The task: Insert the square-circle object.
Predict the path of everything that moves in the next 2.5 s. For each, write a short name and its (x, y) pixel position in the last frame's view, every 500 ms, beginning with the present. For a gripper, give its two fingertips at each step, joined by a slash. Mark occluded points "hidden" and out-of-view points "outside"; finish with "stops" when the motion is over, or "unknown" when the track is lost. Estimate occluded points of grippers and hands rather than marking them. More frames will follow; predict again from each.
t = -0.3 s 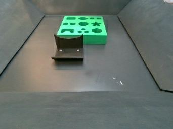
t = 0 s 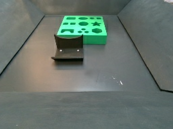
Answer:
red two-pronged square-circle peg: hidden hidden (94, 5) (95, 6) (95, 8) (96, 8)
robot gripper: outside outside (98, 1)/(96, 0) (98, 4)/(96, 3) (98, 7)/(96, 5) (99, 8)/(97, 6)

